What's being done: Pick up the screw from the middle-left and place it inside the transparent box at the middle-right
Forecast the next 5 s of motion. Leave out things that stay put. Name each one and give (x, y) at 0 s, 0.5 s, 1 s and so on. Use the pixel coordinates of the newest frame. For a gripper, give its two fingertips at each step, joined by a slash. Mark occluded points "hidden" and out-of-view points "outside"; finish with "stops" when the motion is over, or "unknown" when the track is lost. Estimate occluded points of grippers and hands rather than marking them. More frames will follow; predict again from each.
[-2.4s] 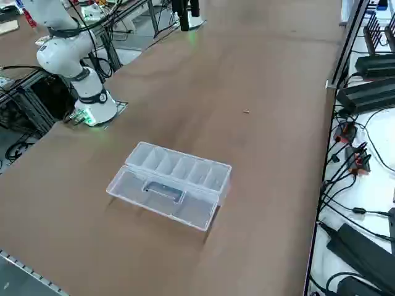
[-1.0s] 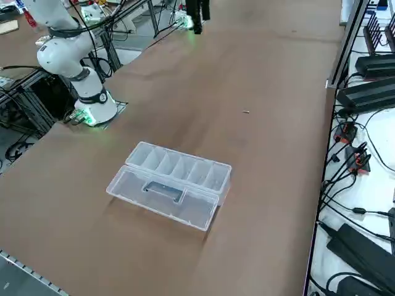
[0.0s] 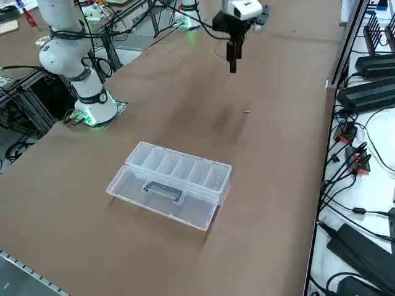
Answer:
gripper: (232, 72)/(238, 58) (239, 91)/(244, 78) (240, 105)/(244, 92) (241, 110)/(246, 98) (245, 111)/(250, 99) (247, 114)/(252, 102) (246, 115)/(251, 104) (246, 116)/(250, 106) (246, 117)/(250, 108) stops

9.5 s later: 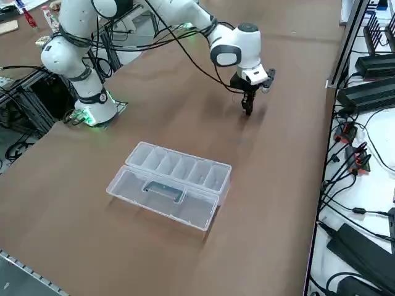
gripper: (249, 114)/(250, 112) (249, 113)/(250, 112) (250, 113)/(250, 112) (252, 104)/(252, 103) (238, 105)/(239, 104) (218, 125)/(219, 124) (206, 146)/(206, 144) (198, 162)/(199, 160) (193, 168)/(194, 167) (191, 170)/(191, 167) (190, 176)/(192, 158)

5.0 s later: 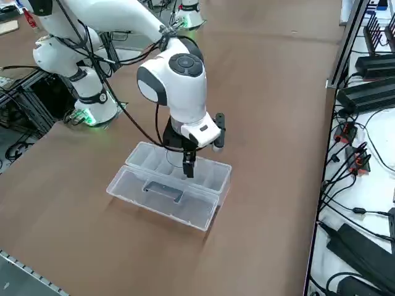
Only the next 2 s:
gripper: (190, 176)/(192, 158) (194, 154)/(197, 132) (191, 99)/(197, 77) (198, 64)/(206, 46) (200, 39)/(209, 24)

